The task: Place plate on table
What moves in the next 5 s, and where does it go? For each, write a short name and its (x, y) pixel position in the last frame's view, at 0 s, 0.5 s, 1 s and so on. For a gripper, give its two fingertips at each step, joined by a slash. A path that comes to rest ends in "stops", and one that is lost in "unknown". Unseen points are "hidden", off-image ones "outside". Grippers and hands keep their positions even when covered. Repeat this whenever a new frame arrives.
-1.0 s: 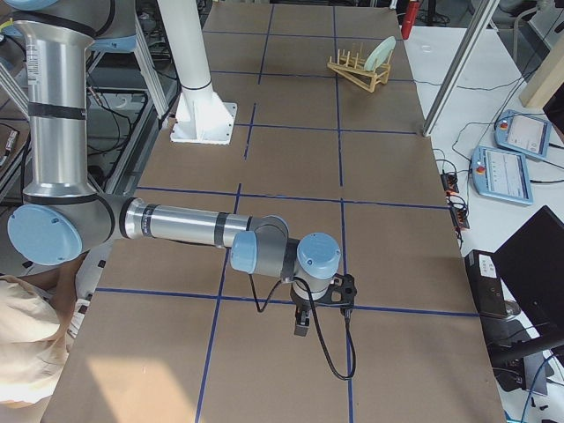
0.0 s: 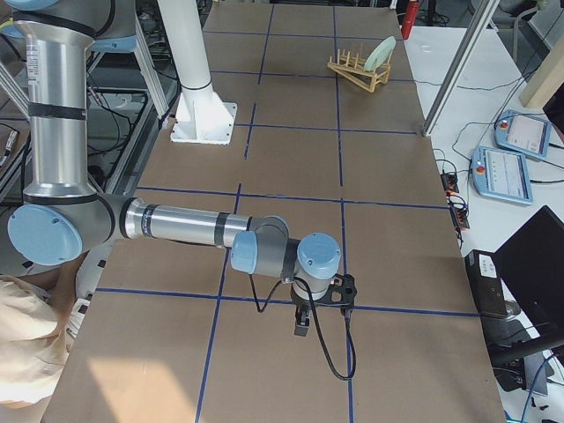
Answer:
pale green plate: (380, 54) (380, 54) (380, 54) (380, 53) (381, 51) (382, 49) (379, 48) (367, 48) (356, 48) (333, 64) (309, 84)
right gripper: outside outside outside (370, 23)/(381, 17) (378, 26)/(387, 22) (387, 29)/(392, 27) (390, 32)/(394, 32) (381, 35)/(383, 36) (371, 38)/(373, 40) (348, 61)/(350, 63) (322, 89)/(325, 91)

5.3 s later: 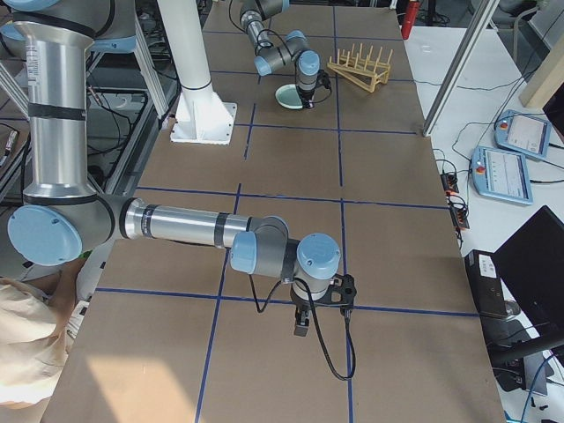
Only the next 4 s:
right gripper: (306, 107)/(309, 108) (312, 95)/(315, 95) (326, 64)/(329, 63) (341, 33)/(342, 31) outside outside outside outside outside

